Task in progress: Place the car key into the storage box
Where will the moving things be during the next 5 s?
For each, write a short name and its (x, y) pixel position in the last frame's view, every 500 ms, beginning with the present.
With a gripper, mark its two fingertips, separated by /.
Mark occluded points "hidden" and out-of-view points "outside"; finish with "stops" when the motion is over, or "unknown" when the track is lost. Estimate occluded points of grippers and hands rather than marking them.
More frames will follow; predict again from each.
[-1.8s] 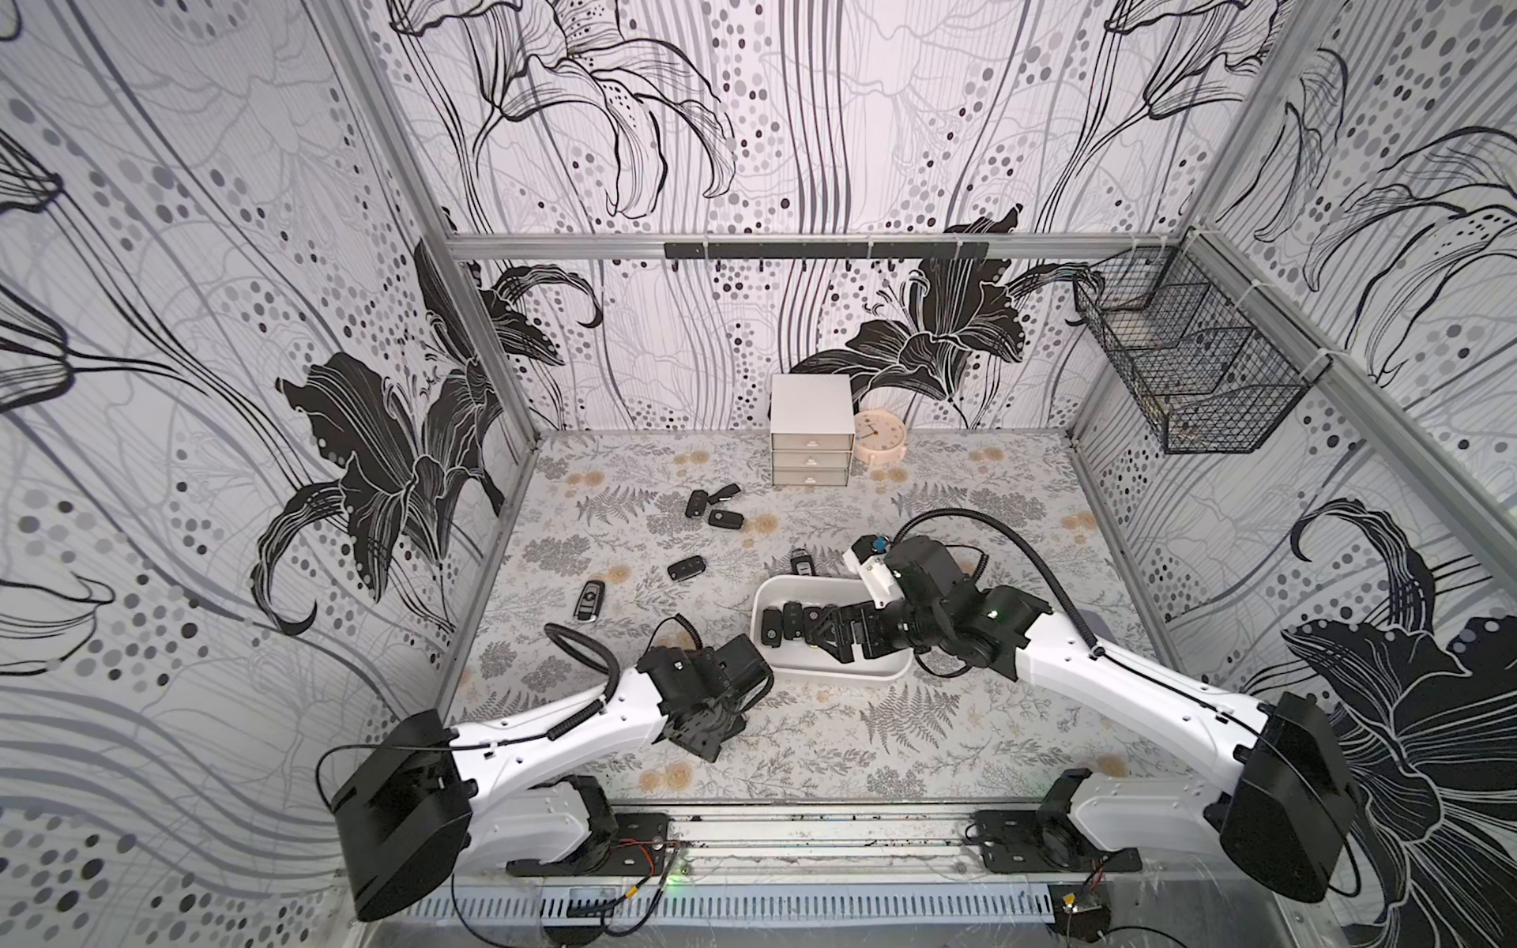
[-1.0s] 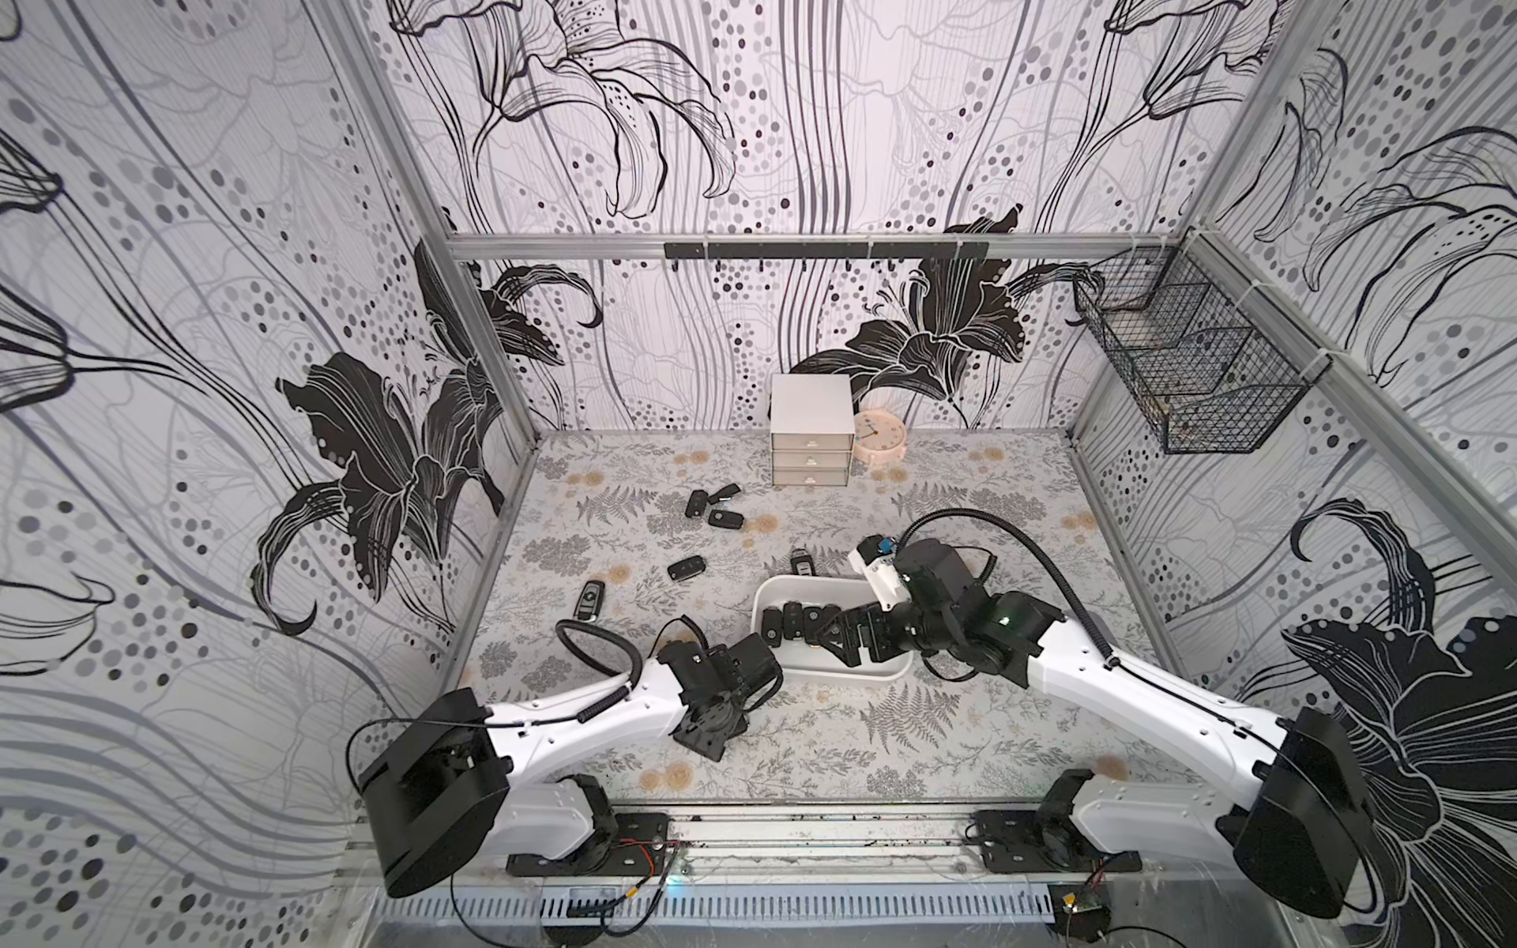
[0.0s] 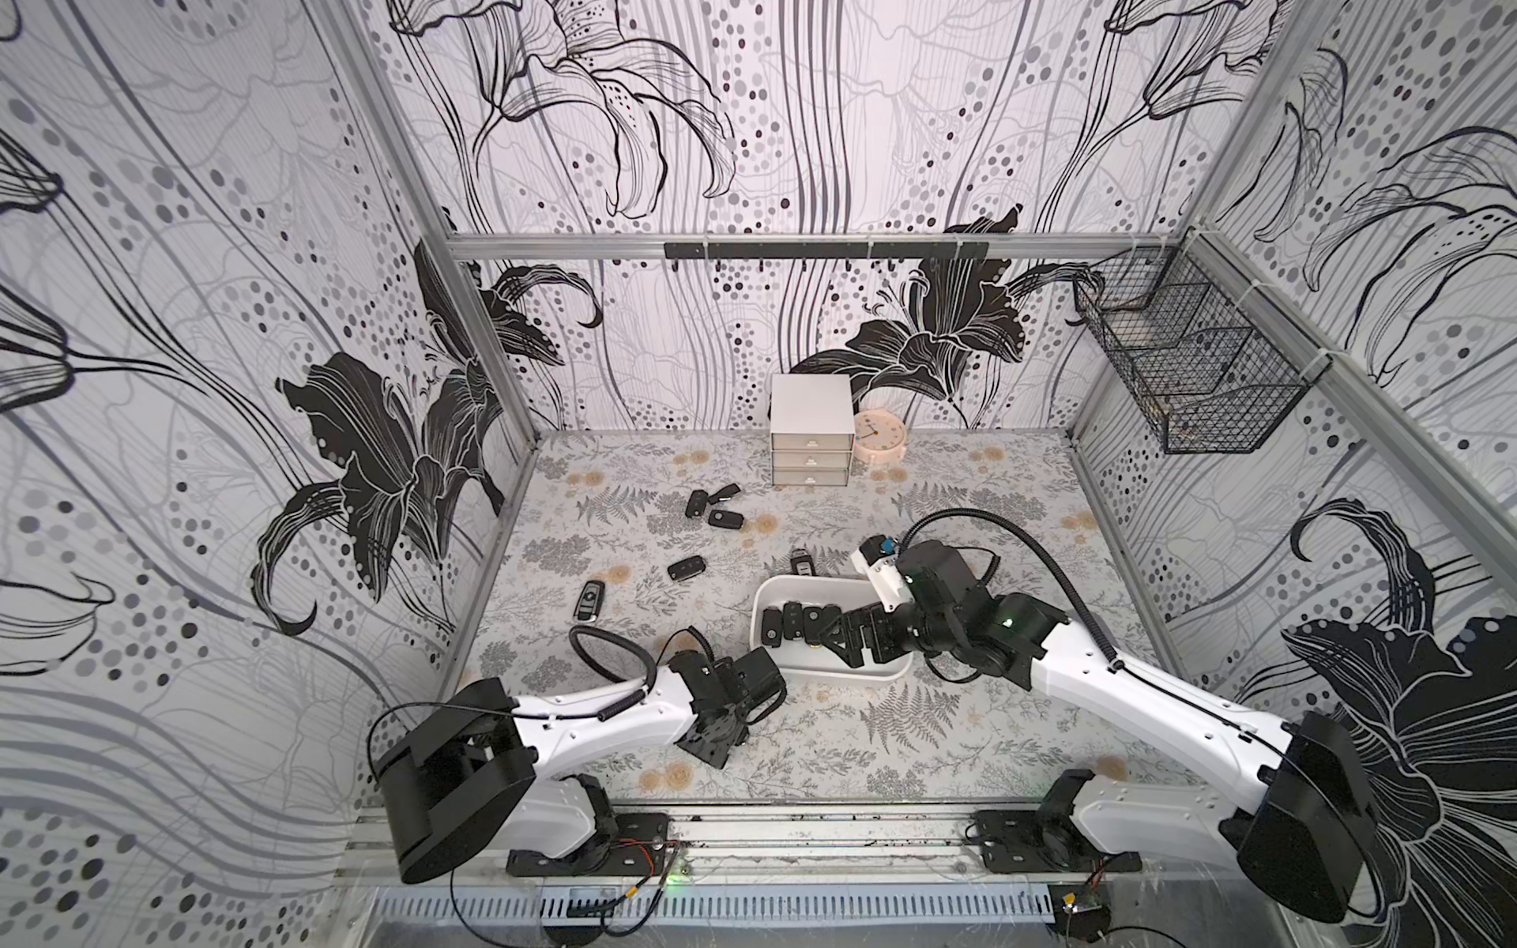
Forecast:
robot's left gripper: (714, 749)/(733, 712) (719, 739)/(729, 718) (738, 681)/(751, 661) (796, 616)/(815, 605) (837, 605)/(857, 601) (838, 617)/(858, 615) (838, 617)/(858, 616) (834, 618)/(861, 616) (834, 617)/(860, 615) (804, 577)/(861, 567) (716, 562)/(773, 542)
robot's right gripper: (820, 639)/(867, 622) (824, 641)/(870, 625) (841, 644)/(890, 632) (879, 656)/(930, 650) (903, 662)/(956, 659) (906, 664)/(961, 661) (909, 666)/(963, 665) (911, 668)/(965, 669) (909, 669)/(964, 670) (887, 653)/(942, 650) (839, 605)/(894, 602)

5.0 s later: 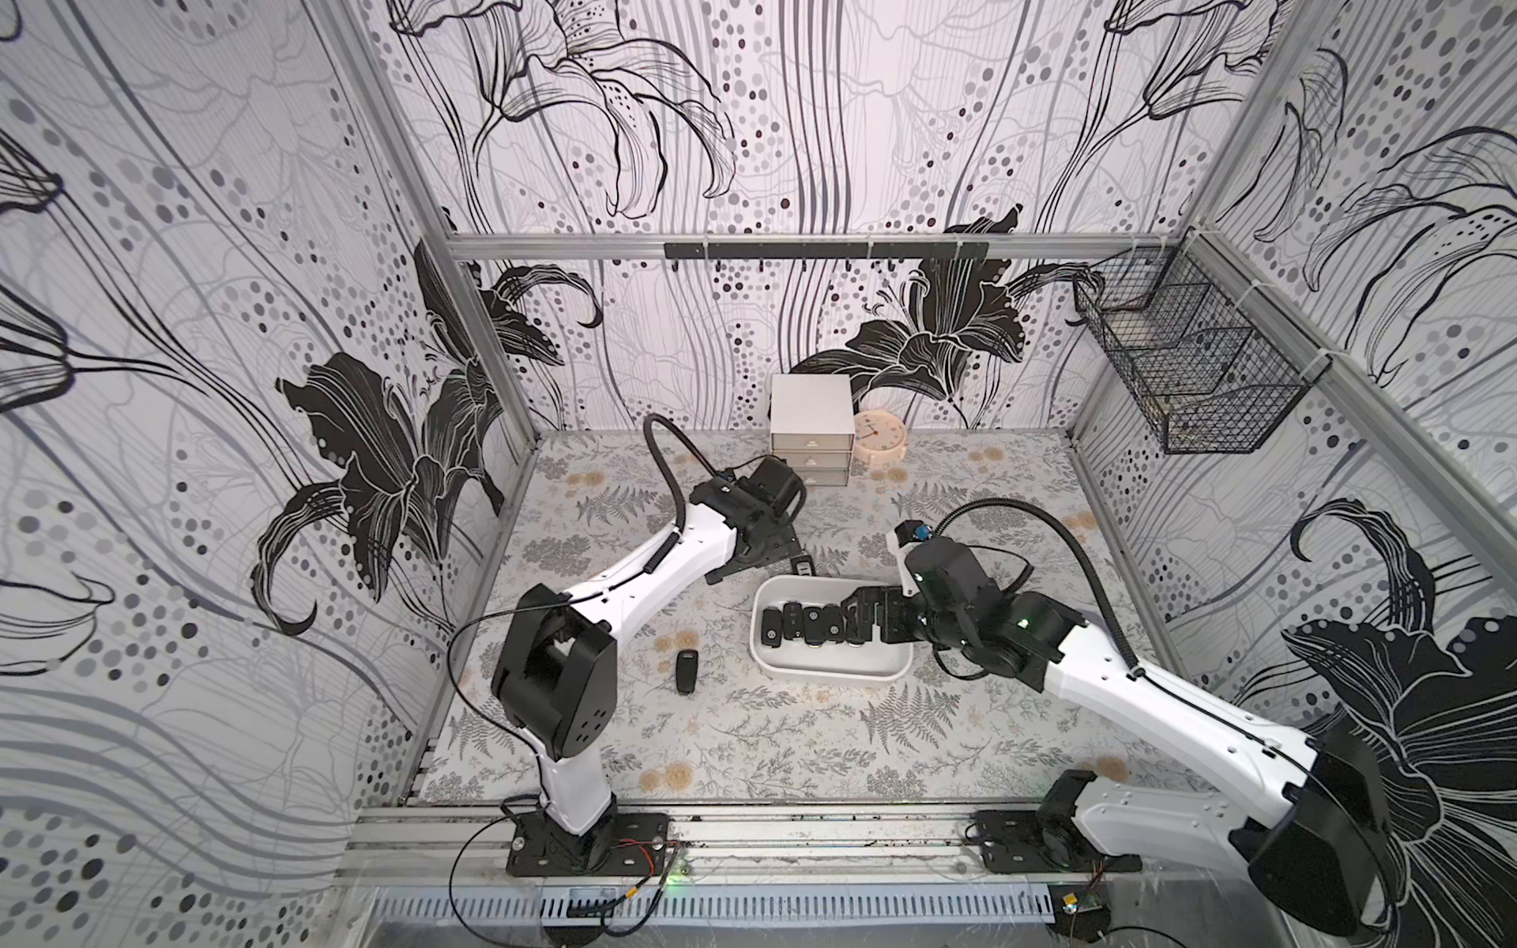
black car key: hidden (685, 566) (686, 568) (687, 570) (688, 572) (692, 574) (694, 574) (734, 566) hidden (875, 614) (880, 619)
robot's left gripper: (720, 564)/(777, 545) (666, 546)/(717, 520) (662, 546)/(705, 518) (672, 555)/(711, 529) (676, 573)/(715, 552) (673, 576)/(707, 564) (680, 571)/(697, 565) (711, 558)/(730, 553) (797, 565)/(817, 561) (851, 600)/(871, 598) (868, 609)/(888, 608)
robot's right gripper: (842, 608)/(897, 605) (804, 568)/(859, 567) (784, 564)/(839, 561) (788, 570)/(842, 565) (786, 570)/(839, 565) (788, 571)/(841, 566) (792, 579)/(844, 575) (818, 595)/(871, 590) (862, 615)/(915, 611) (891, 642)/(945, 638) (901, 649)/(955, 646)

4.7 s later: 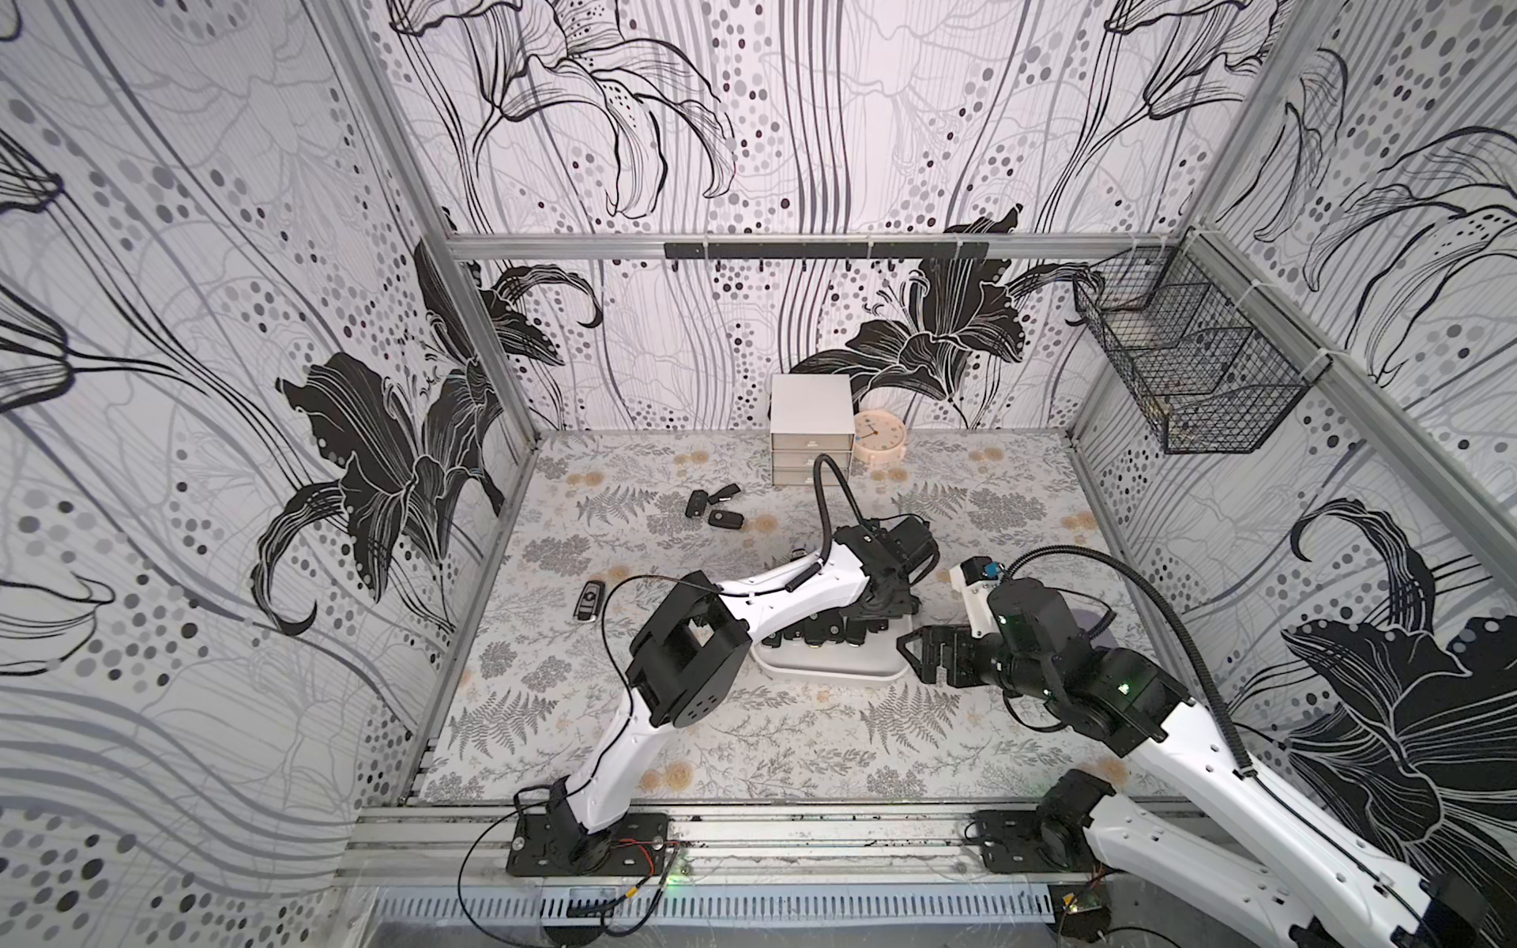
white storage box: (832, 628) (832, 628) (832, 628) (832, 628) (832, 628) (832, 628) (810, 626) (794, 623) stops
black car key: (856, 623) (856, 623) (855, 624) (853, 626) (853, 626) (853, 626) (833, 622) (818, 619) stops
black car key: (875, 614) (881, 622) (879, 626) (879, 626) (879, 626) (879, 626) (859, 624) (844, 621) stops
black car key: (770, 626) (770, 626) (770, 627) (770, 633) (770, 633) (770, 633) (752, 631) (737, 630) stops
black car key: (792, 619) (792, 619) (792, 620) (792, 623) (792, 623) (792, 623) (771, 622) (756, 621) stops
black car key: (813, 626) (813, 626) (813, 626) (813, 628) (813, 628) (813, 628) (793, 626) (777, 626) stops
black car key: (832, 623) (832, 623) (832, 624) (832, 626) (832, 626) (832, 626) (813, 624) (799, 623) stops
robot's left gripper: (863, 603)/(883, 601) (867, 611)/(886, 610) (861, 610)/(889, 609) (859, 599)/(889, 597) (796, 584)/(846, 574) (731, 585)/(790, 565) (711, 584)/(769, 562) (703, 585)/(760, 561) (718, 569)/(776, 549) (721, 560)/(778, 542) (717, 552)/(773, 533)
robot's right gripper: (897, 646)/(950, 642) (903, 649)/(957, 647) (903, 649)/(957, 647) (903, 648)/(958, 647) (883, 643)/(940, 643) (859, 624)/(913, 627) (842, 624)/(893, 628) (820, 621)/(872, 621) (866, 592)/(919, 593) (883, 611)/(936, 610) (892, 605)/(934, 604)

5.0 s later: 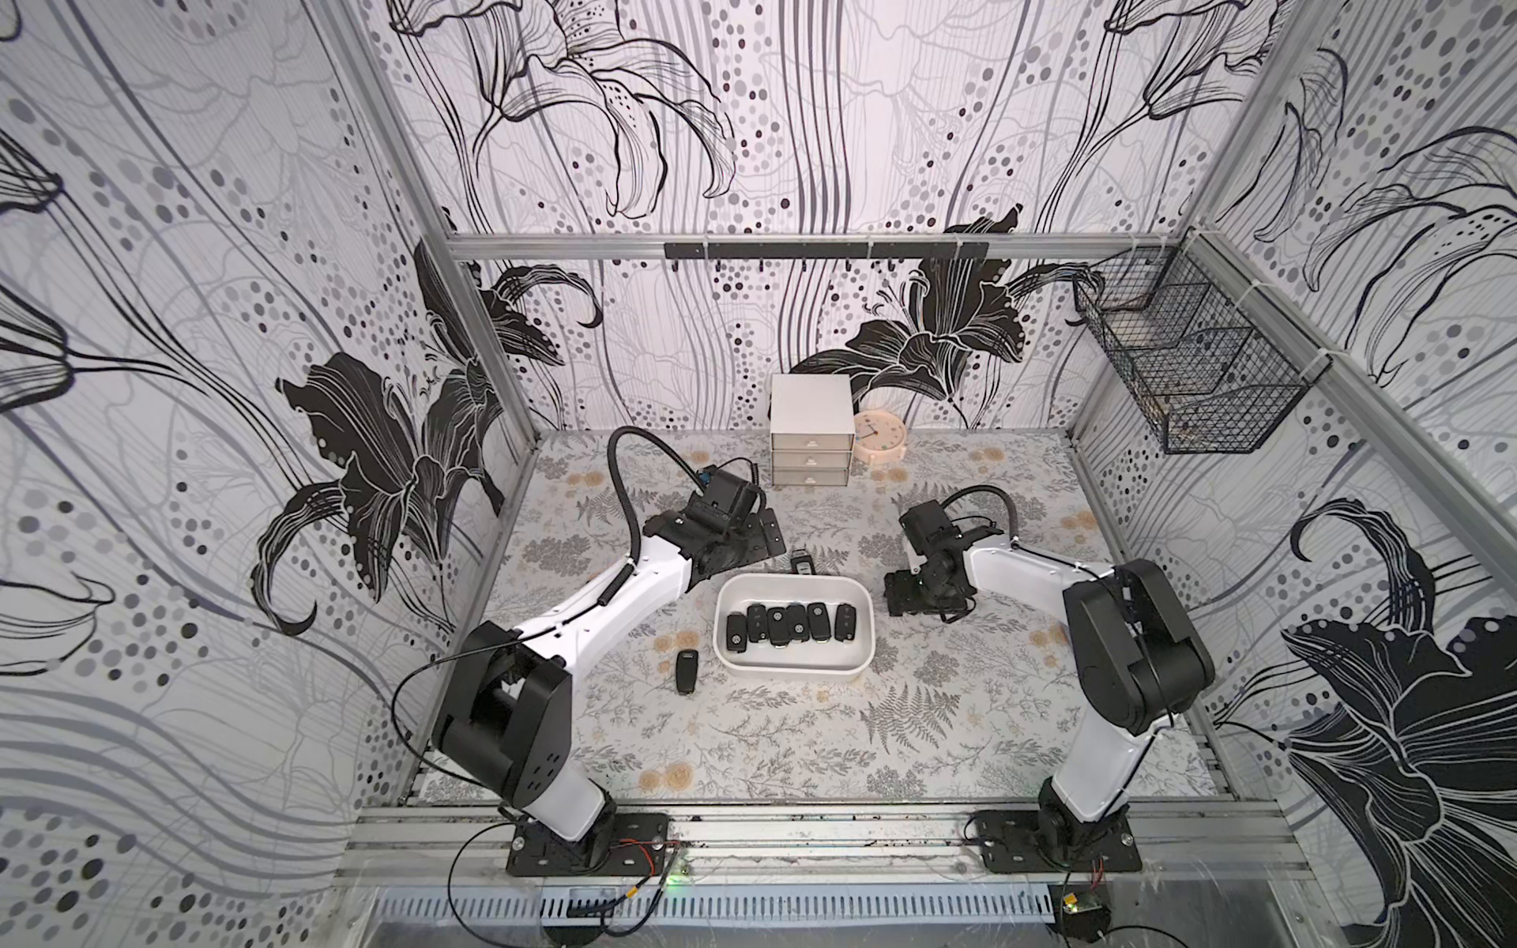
black car key: (910, 602) (910, 602) (908, 602) (900, 599) (851, 595) (780, 606) (749, 613) stops
robot's left gripper: (717, 553)/(773, 534) (723, 549)/(778, 531) (726, 550)/(780, 532) (717, 559)/(772, 540) (698, 570)/(752, 548) (655, 580)/(708, 552) (625, 596)/(679, 562) (622, 603)/(675, 569) (621, 607)/(674, 572) (620, 617)/(674, 581) (610, 617)/(664, 582)
robot's right gripper: (891, 607)/(934, 605) (898, 596)/(923, 596) (896, 596)/(914, 597) (898, 600)/(917, 603) (839, 589)/(858, 591) (766, 606)/(786, 606) (734, 610)/(754, 609) (739, 615)/(760, 615) (732, 613)/(763, 613) (726, 606)/(774, 603) (733, 589)/(791, 582)

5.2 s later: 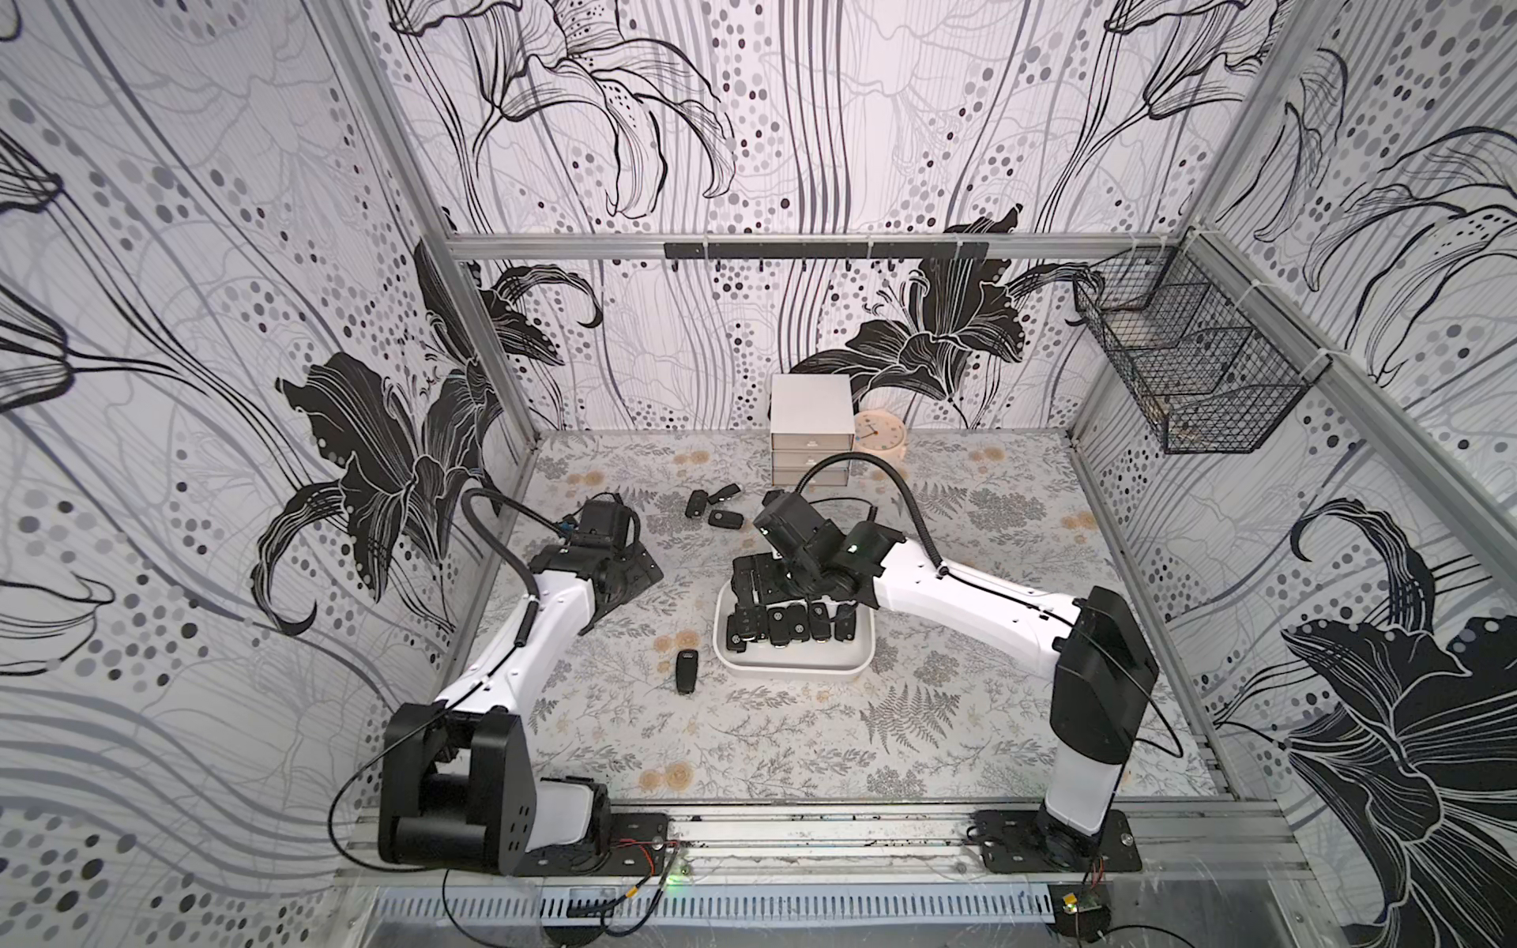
black and silver car key: hidden (588, 600) (591, 602) (597, 604) (600, 604) (626, 603) (689, 603) (769, 626) (810, 646) (831, 655) (834, 656)
robot's left gripper: (590, 609)/(643, 572) (548, 609)/(588, 563) (576, 602)/(607, 560) (591, 610)/(625, 577) (591, 606)/(613, 589) (606, 603)/(626, 590) (681, 589)/(704, 583) (768, 602)/(791, 609) (811, 628)/(831, 641) (826, 642)/(845, 658) (833, 634)/(861, 656)
robot's right gripper: (735, 583)/(792, 574) (735, 572)/(791, 560) (744, 565)/(800, 556) (743, 569)/(798, 560) (752, 581)/(807, 572) (764, 585)/(819, 576) (814, 592)/(870, 586) (868, 611)/(927, 611) (901, 629)/(963, 633) stops

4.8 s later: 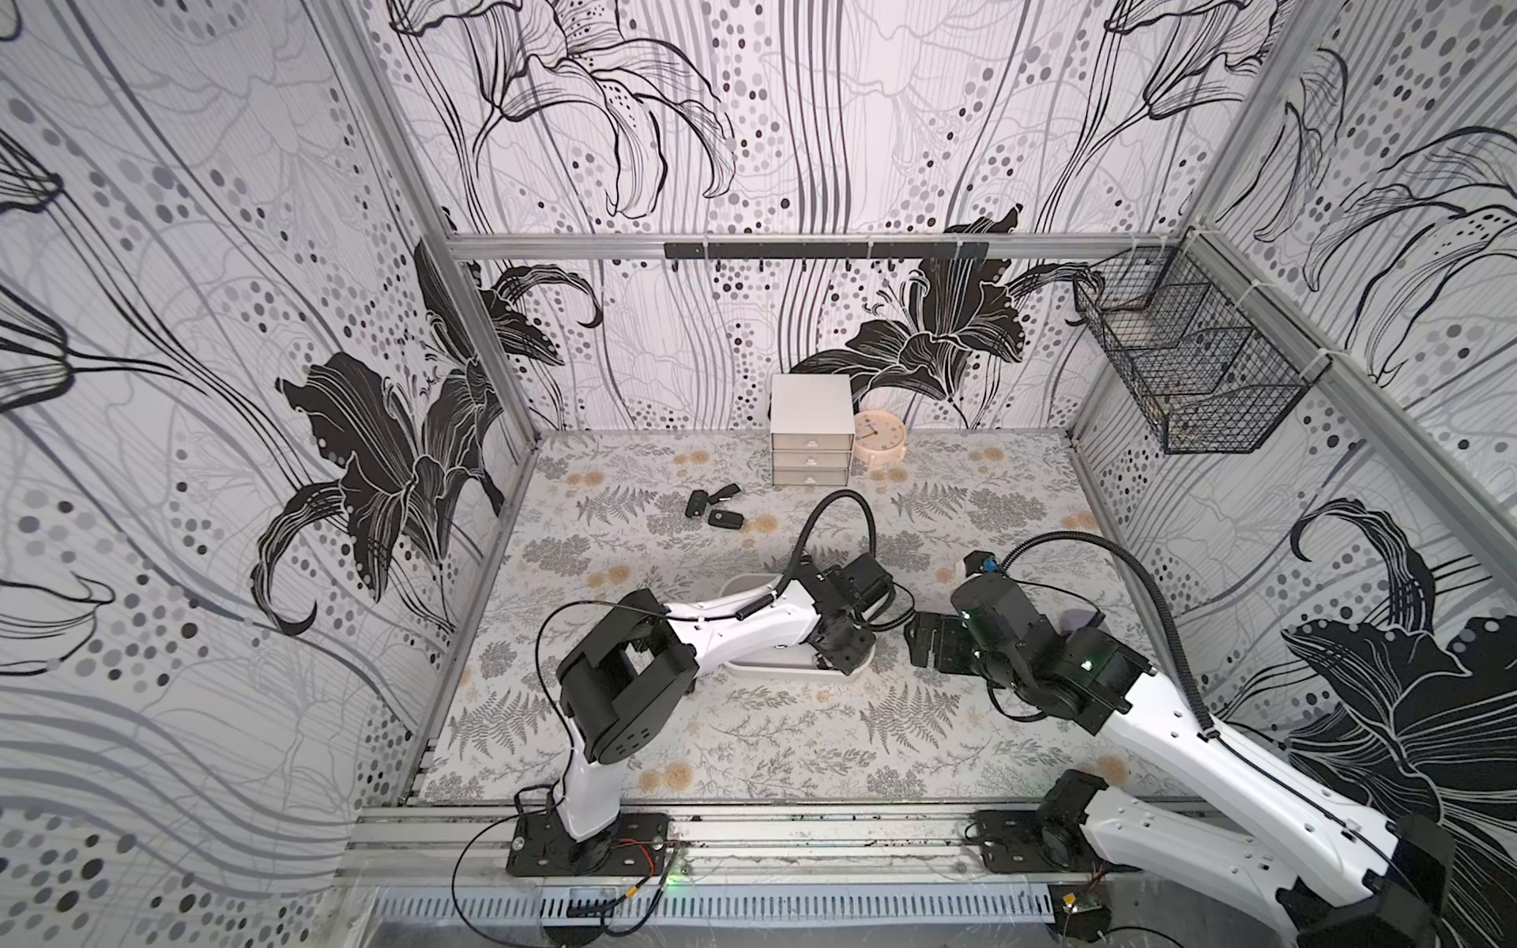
robot's left gripper: (830, 637)/(855, 658) (831, 632)/(859, 653) (778, 566)/(834, 582) (716, 532)/(772, 531) (687, 505)/(740, 497) (681, 504)/(731, 495) (693, 489)/(740, 480) (709, 478)/(753, 471) (707, 484)/(745, 479) stops
robot's right gripper: (905, 633)/(967, 639) (906, 630)/(968, 637) (877, 616)/(937, 618) (826, 578)/(883, 575) (793, 556)/(847, 552) (786, 544)/(838, 540) (790, 547)/(842, 545) (800, 551)/(854, 549) (805, 554)/(859, 553) (806, 559)/(859, 557) (813, 567)/(866, 567)

